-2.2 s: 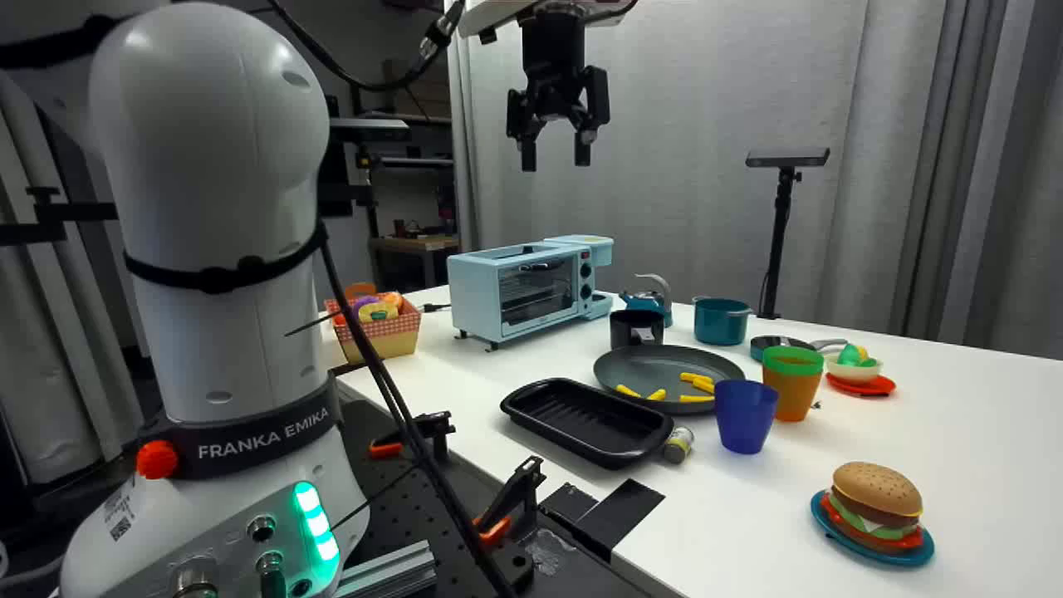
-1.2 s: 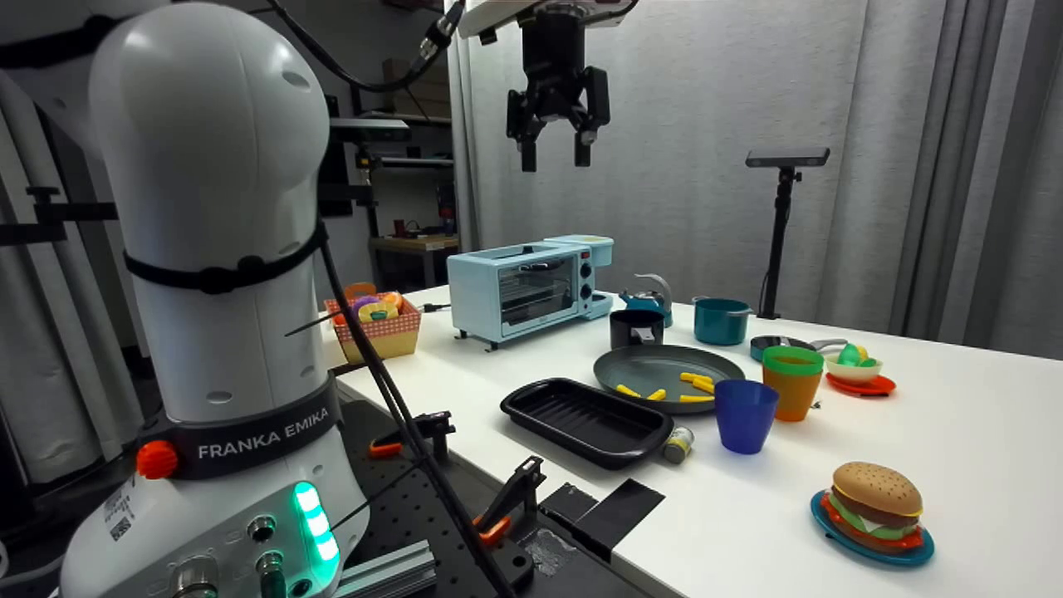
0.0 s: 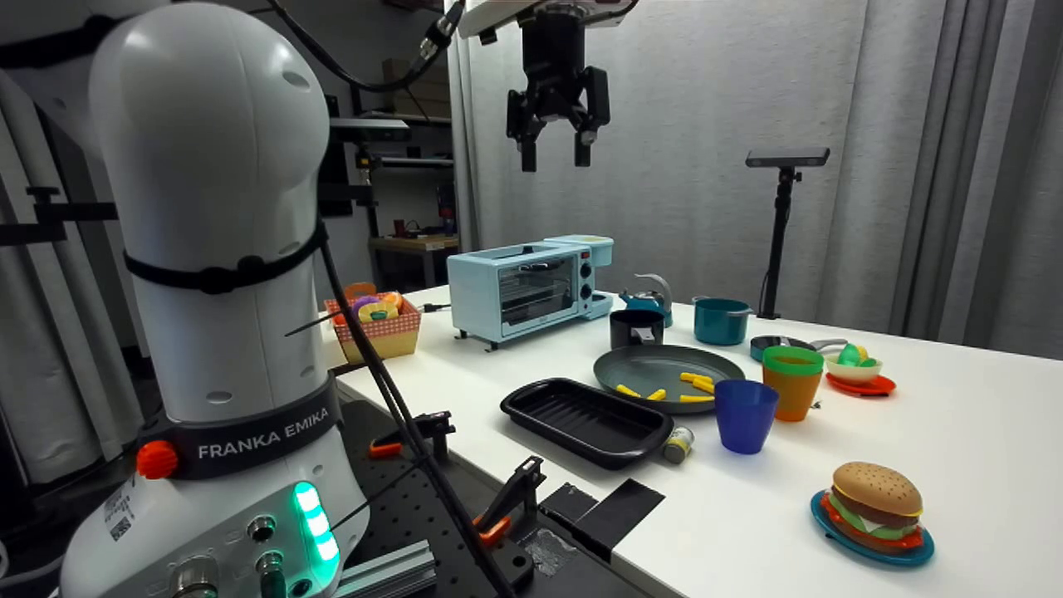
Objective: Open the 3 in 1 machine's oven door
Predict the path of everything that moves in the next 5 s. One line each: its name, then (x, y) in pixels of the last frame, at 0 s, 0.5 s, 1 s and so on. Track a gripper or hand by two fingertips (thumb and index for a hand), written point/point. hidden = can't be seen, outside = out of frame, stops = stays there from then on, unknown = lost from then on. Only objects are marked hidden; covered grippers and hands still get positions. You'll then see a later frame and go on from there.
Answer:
human hand: outside outside outside outside outside (11, 190)/(41, 195) (26, 195)/(63, 208) (37, 202)/(78, 224) (49, 212)/(102, 223) (63, 221)/(121, 226) (66, 227)/(121, 228)
gripper: (583, 165)/(534, 171) (583, 166)/(534, 172) (590, 168)/(540, 174) (606, 175)/(555, 180) (612, 185)/(562, 189) (609, 191)/(562, 195) (615, 199)/(571, 201) (611, 210)/(571, 211) (604, 221)/(567, 220) (610, 225)/(573, 224) (608, 232)/(573, 230)

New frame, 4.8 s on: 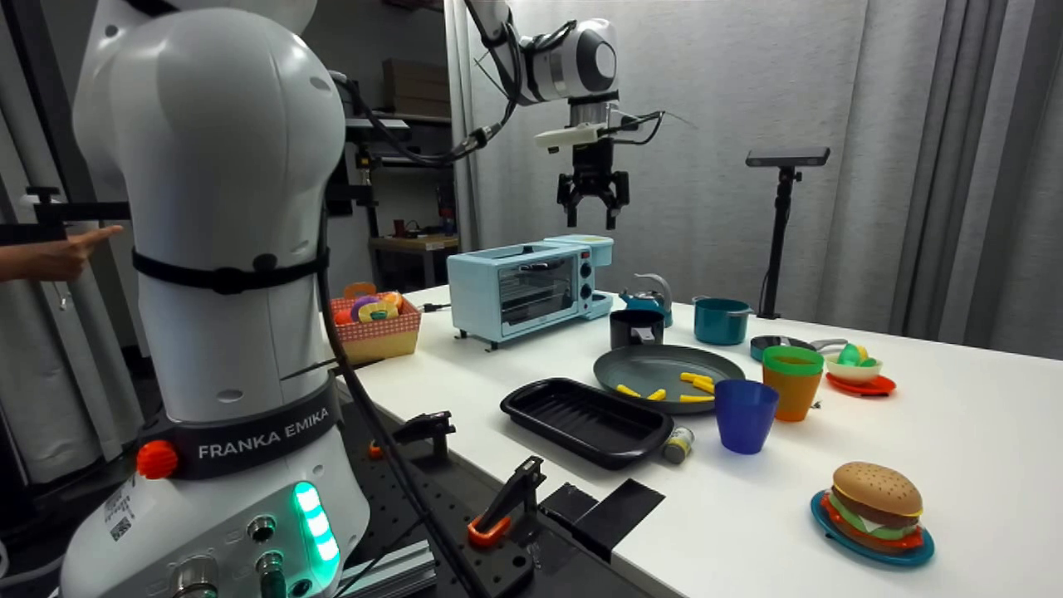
human hand: (66, 226)/(123, 228) (67, 228)/(120, 228) (68, 229)/(120, 231) (70, 231)/(123, 233) (69, 231)/(117, 232) (67, 230)/(112, 231) (73, 234)/(116, 234) (76, 242)/(118, 244) (79, 246)/(124, 248) (80, 252)/(128, 257) (76, 261)/(128, 269)
gripper: (610, 229)/(574, 228) (603, 235)/(568, 233) (597, 239)/(563, 237) (594, 244)/(560, 242) (589, 248)/(555, 246) (581, 253)/(547, 250) (574, 254)/(541, 252) (576, 258)/(543, 256) (577, 264)/(544, 261) stops

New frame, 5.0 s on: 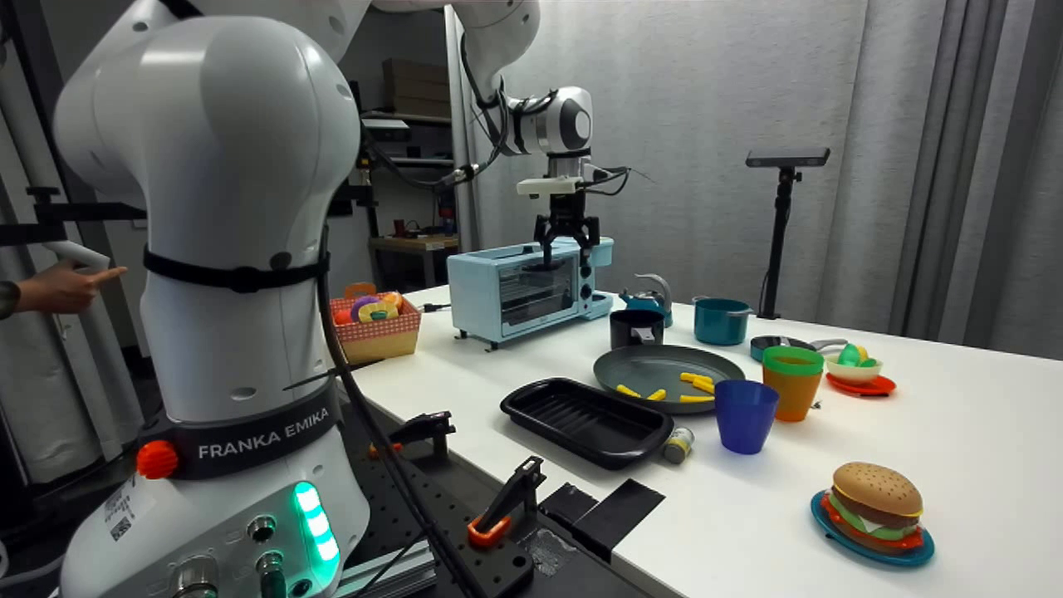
glass oven door with black handle: (536, 292) (538, 292) (540, 294) (540, 294) (542, 295) (543, 296) (545, 297) (546, 299) (551, 303) (554, 307) (556, 311)
human hand: (76, 261)/(128, 269) (75, 270)/(128, 280) (78, 263)/(132, 272) (82, 270)/(138, 280) (87, 278)/(142, 288) (95, 293)/(142, 302) (116, 304)/(143, 317) (124, 320)/(139, 334) (122, 340)/(134, 356) (119, 360)/(130, 376) (115, 380)/(126, 398)
gripper: (582, 266)/(549, 263) (581, 277)/(549, 273) (582, 281)/(550, 277) (586, 278)/(553, 274) (592, 282)/(560, 278) (600, 287)/(568, 282) (590, 293)/(561, 278) (586, 299)/(564, 283) (581, 300)/(574, 294) (584, 309)/(579, 304) (586, 315)/(582, 310)

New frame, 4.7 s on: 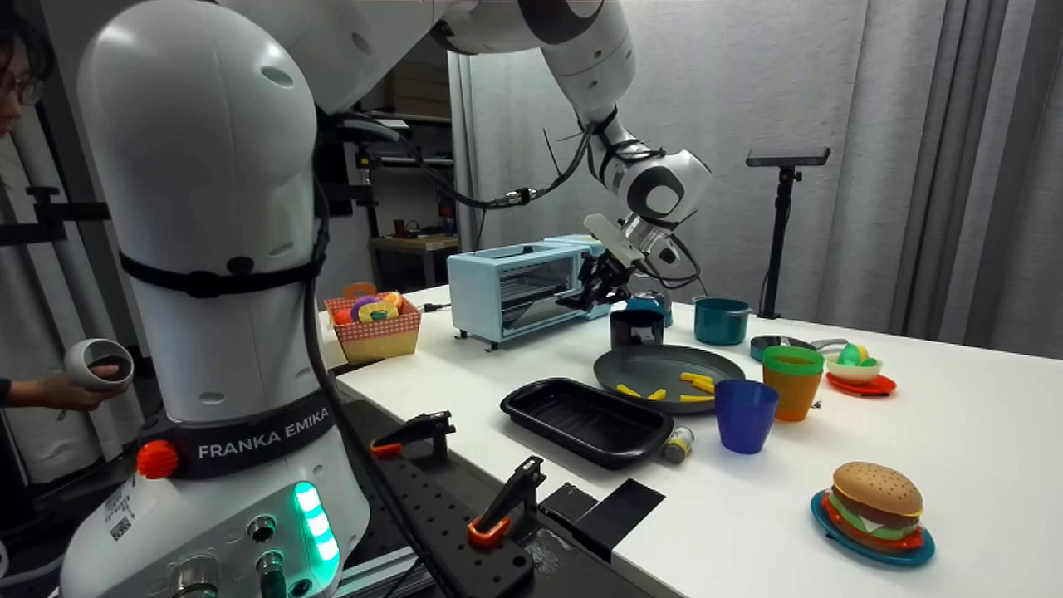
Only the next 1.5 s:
human hand: (116, 369)/(130, 385) (115, 391)/(123, 409) (115, 407)/(121, 425) (129, 404)/(137, 422)

